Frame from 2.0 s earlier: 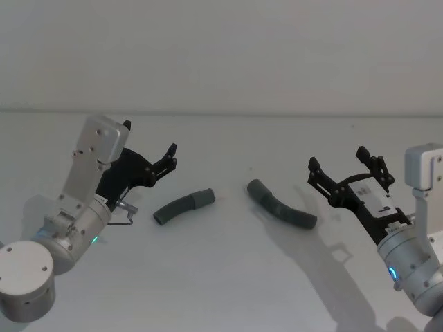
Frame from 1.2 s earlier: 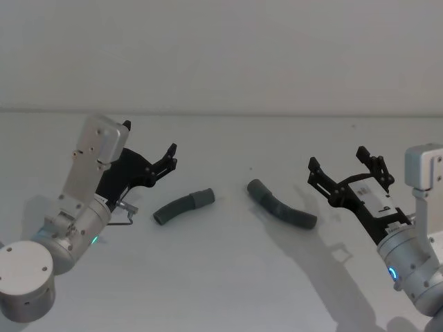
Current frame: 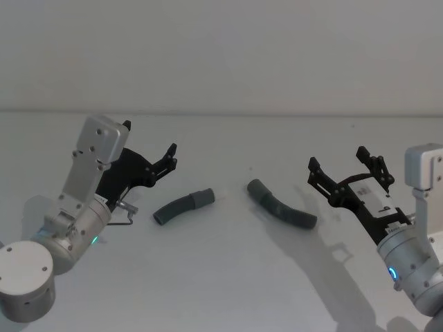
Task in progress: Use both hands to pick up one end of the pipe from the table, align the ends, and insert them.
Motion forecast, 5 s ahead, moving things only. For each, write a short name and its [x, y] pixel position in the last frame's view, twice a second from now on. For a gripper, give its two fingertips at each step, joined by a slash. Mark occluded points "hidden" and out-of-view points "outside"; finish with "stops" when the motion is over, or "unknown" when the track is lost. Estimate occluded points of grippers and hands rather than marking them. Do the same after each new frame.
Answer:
robot's left gripper: [129, 122]/[173, 146] [131, 116]/[175, 140] [160, 90]/[200, 121] [182, 96]/[218, 130] [169, 124]/[203, 156] [156, 141]/[191, 172] [152, 136]/[188, 164] [146, 126]/[184, 152] [151, 131]/[187, 158] [154, 147]/[188, 174] [158, 155]/[190, 182]
robot's right gripper: [312, 161]/[358, 150] [315, 157]/[361, 144] [329, 115]/[371, 95] [340, 67]/[372, 39] [359, 39]/[380, 10] [362, 33]/[380, 8] [352, 36]/[372, 14] [335, 66]/[359, 44] [339, 82]/[366, 62] [334, 93]/[360, 73] [329, 100]/[354, 79]

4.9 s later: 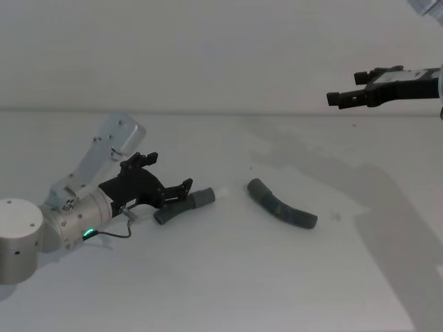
robot's right gripper: [329, 99]/[355, 78] [309, 120]/[331, 97] [286, 147]/[306, 125] [282, 166]/[303, 144] [283, 180]/[301, 157] [284, 191]/[301, 168] [281, 196]/[298, 173] [275, 194]/[296, 171] [270, 201]/[293, 178] [263, 210]/[286, 187] [262, 211]/[285, 188]

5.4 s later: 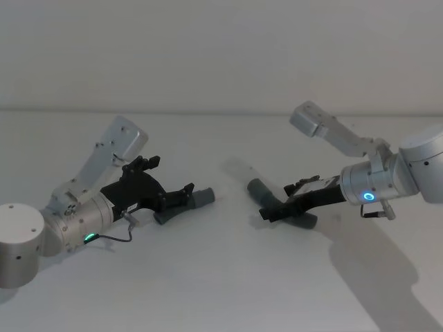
robot's left gripper: [159, 158]/[191, 186] [159, 158]/[191, 186] [159, 158]/[191, 186] [159, 158]/[191, 186] [159, 158]/[191, 186] [161, 161]/[192, 190] [170, 176]/[196, 208] [168, 179]/[191, 211] [170, 191]/[192, 221] [176, 201]/[190, 220] [179, 207]/[186, 217]
robot's right gripper: [262, 215]/[285, 192] [261, 217]/[284, 194] [265, 213]/[278, 199] [269, 209]/[275, 203] stops

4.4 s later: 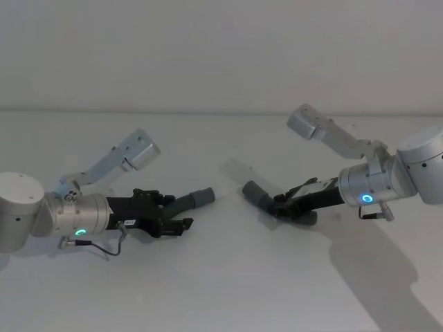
gray hose with white connector: [188, 203] [190, 202] [192, 201] [195, 200] [197, 200] stops
gray corrugated hose: [278, 207] [281, 207] [285, 207] [289, 207] [298, 199] [306, 190] [301, 202] [295, 203] [287, 198] [283, 194] [280, 193]
robot's left gripper: [175, 199]/[191, 221] [179, 207]/[186, 217] [179, 207]/[186, 217] [182, 197]/[188, 208] [186, 193]/[191, 205] [185, 196]/[189, 209] stops
robot's right gripper: [269, 209]/[275, 203] [269, 209]/[275, 203] [270, 209]/[276, 203] [282, 209]/[287, 202] [297, 205]/[302, 195] [303, 196]/[305, 185] [300, 208]/[299, 196] [295, 213]/[292, 201] [288, 204]/[285, 191] [283, 202]/[280, 189] [281, 199]/[279, 186]

